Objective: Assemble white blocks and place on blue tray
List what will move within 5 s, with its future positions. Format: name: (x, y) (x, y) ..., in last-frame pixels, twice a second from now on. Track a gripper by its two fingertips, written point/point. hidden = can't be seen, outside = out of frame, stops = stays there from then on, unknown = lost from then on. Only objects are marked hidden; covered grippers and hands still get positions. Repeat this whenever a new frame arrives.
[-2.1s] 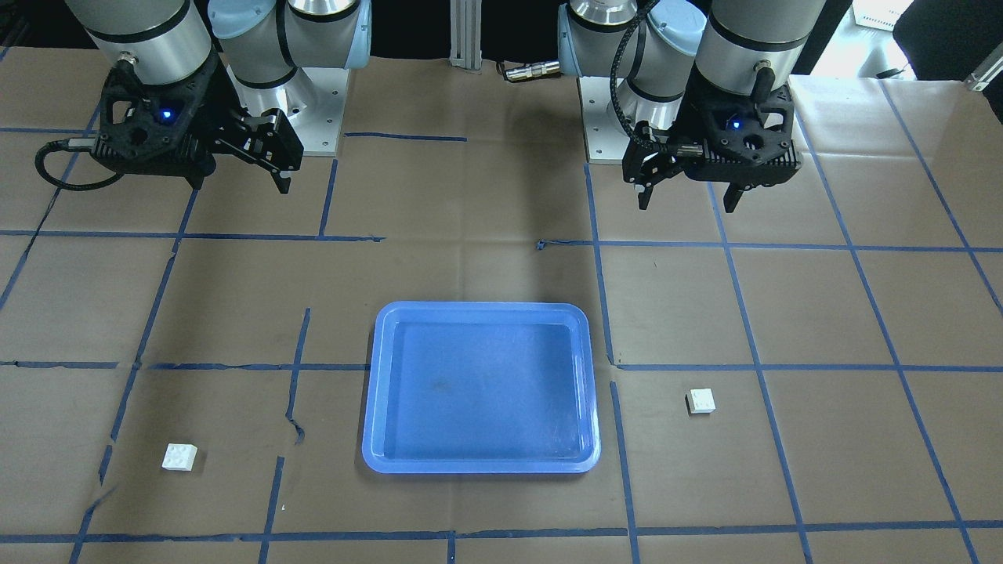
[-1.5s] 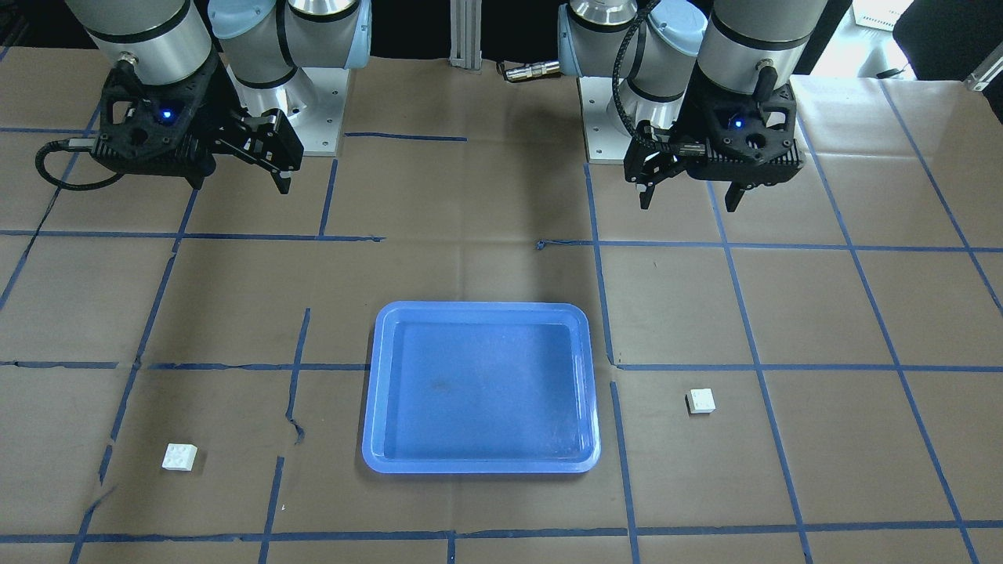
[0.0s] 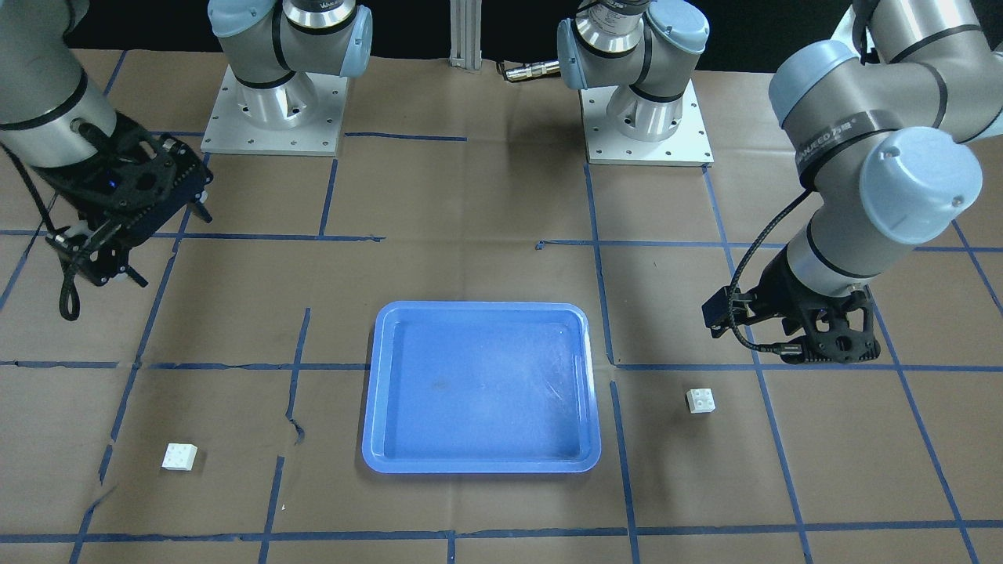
small white block: (180, 457) (180, 457) (180, 457) (180, 457) (180, 457) (180, 457) (179, 457) (178, 457) (177, 456) (193, 424) (213, 382)
small white block: (700, 401) (700, 401) (700, 402) (695, 402) (685, 402) (675, 401) (628, 391) (574, 379) (520, 368) (503, 365) (498, 365)
robot's left gripper: (783, 328)/(716, 330) (759, 374)/(697, 373) (734, 397)/(677, 396) (724, 401)/(675, 400) (711, 404)/(690, 403) (696, 404)/(674, 402) (583, 387)/(562, 379) (531, 373)/(514, 360) (516, 376)/(511, 356) (491, 377)/(493, 358) (490, 386)/(493, 346)
robot's right gripper: (204, 222)/(145, 279) (121, 291)/(96, 365) (73, 371)/(52, 449) (101, 403)/(77, 475) (162, 408)/(138, 474) (183, 423)/(161, 485) (184, 422)/(166, 481) (184, 433)/(171, 477) (182, 444)/(174, 468) (167, 438)/(158, 463) (181, 386)/(173, 410)

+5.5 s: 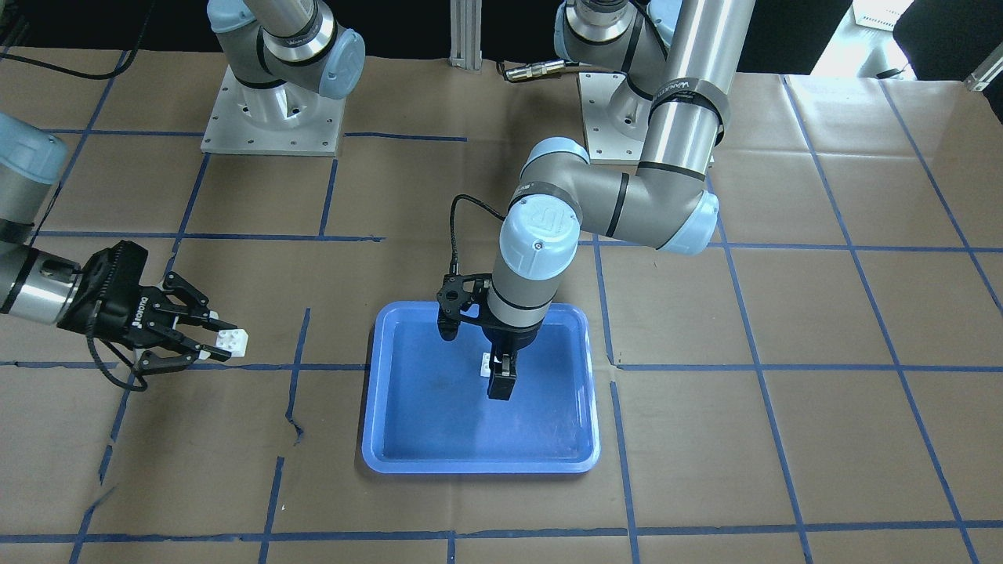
small white block: (232, 342) (302, 350) (372, 358) (442, 366) (457, 365) (466, 363) stops
robot's left gripper: (494, 390)/(498, 338) (525, 366)/(523, 306) (592, 296)/(576, 233) (638, 246)/(601, 188) (672, 225)/(610, 181) (693, 218)/(618, 195) (713, 207)/(635, 206) stops
robot's right gripper: (235, 334)/(230, 356) (306, 326)/(304, 348) (387, 339)/(384, 361) (445, 355)/(441, 376) (462, 353)/(459, 373) (466, 353)/(463, 372) stops

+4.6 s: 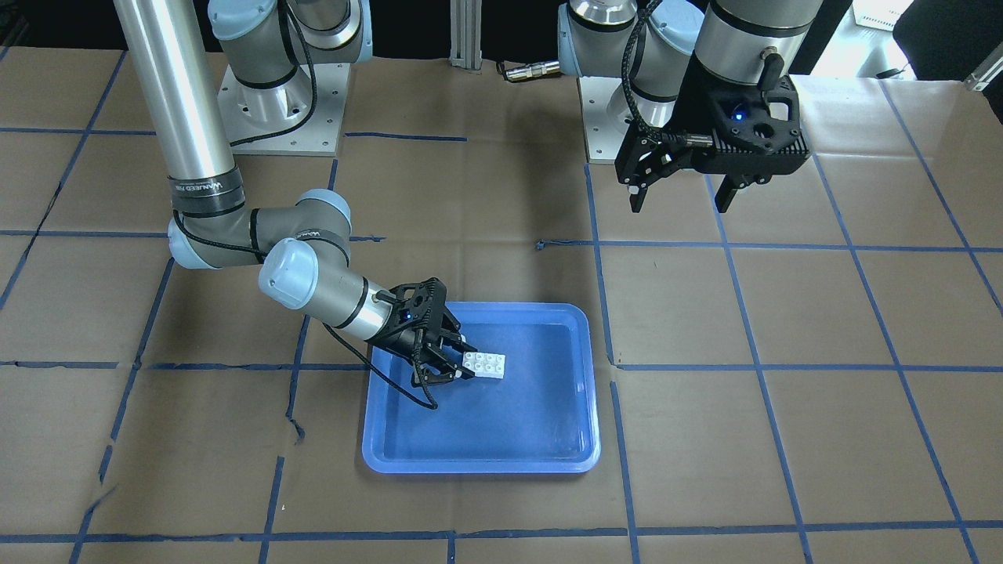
robot's right gripper: (472, 355)/(470, 374) (472, 354)/(470, 373) (473, 354)/(470, 373) (472, 355)/(470, 374) (472, 351)/(469, 378) (472, 349)/(468, 379) (470, 350)/(457, 402) (445, 355)/(419, 411) (363, 329)/(320, 384) (283, 282)/(213, 310) (271, 233)/(196, 231)

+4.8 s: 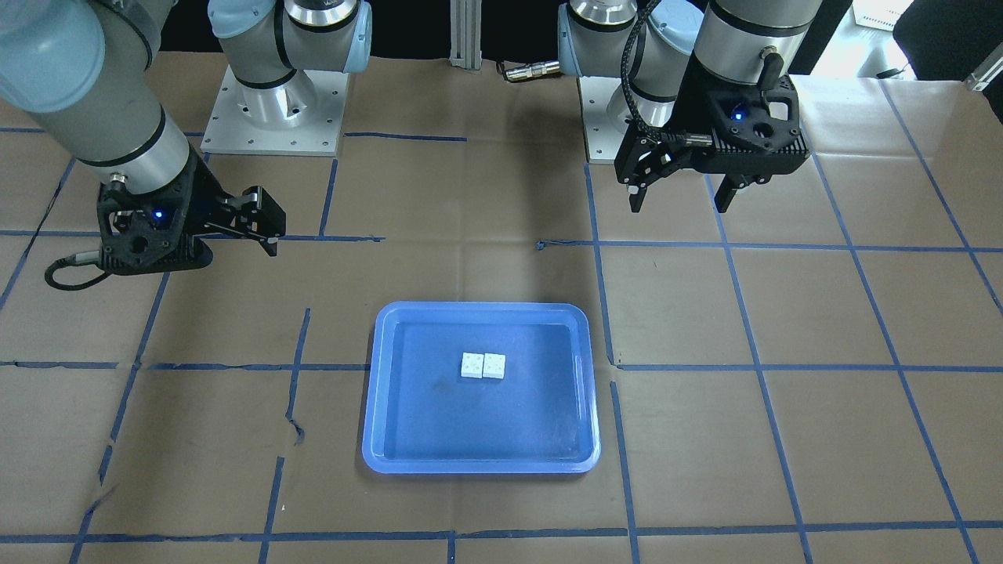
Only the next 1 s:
robot's right gripper: (272, 252)/(197, 260) (271, 206)/(196, 198) (291, 197)/(218, 183)

